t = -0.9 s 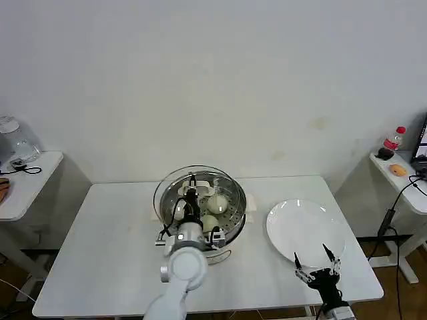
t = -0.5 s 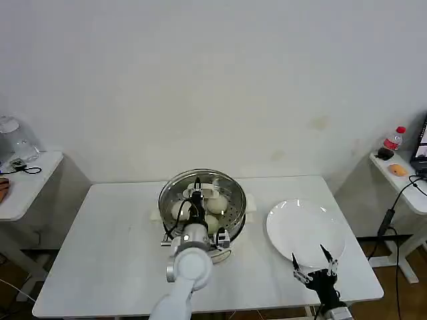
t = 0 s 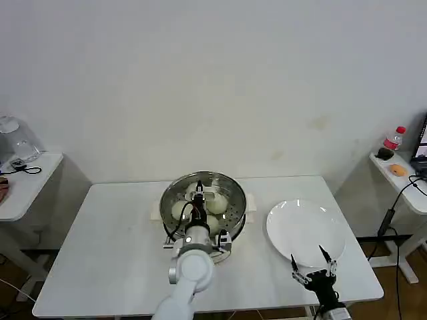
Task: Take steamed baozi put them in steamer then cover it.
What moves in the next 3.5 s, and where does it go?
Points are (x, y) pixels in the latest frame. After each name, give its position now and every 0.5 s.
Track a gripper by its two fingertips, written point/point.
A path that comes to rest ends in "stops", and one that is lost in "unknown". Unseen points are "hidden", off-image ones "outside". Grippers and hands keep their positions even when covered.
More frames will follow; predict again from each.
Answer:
robot's left gripper: (205, 181)/(205, 185) (205, 175)/(207, 192) (205, 179)/(208, 196) (183, 188)/(193, 206) (118, 215)/(149, 223) (99, 256)/(131, 254) (96, 264)/(127, 260) (99, 273)/(129, 269)
robot's right gripper: (293, 251)/(317, 244) (291, 252)/(315, 245) (291, 254)/(314, 246) (291, 256)/(315, 249) (289, 255)/(312, 247) (285, 254)/(309, 248) (281, 254)/(306, 248) (278, 257)/(303, 250)

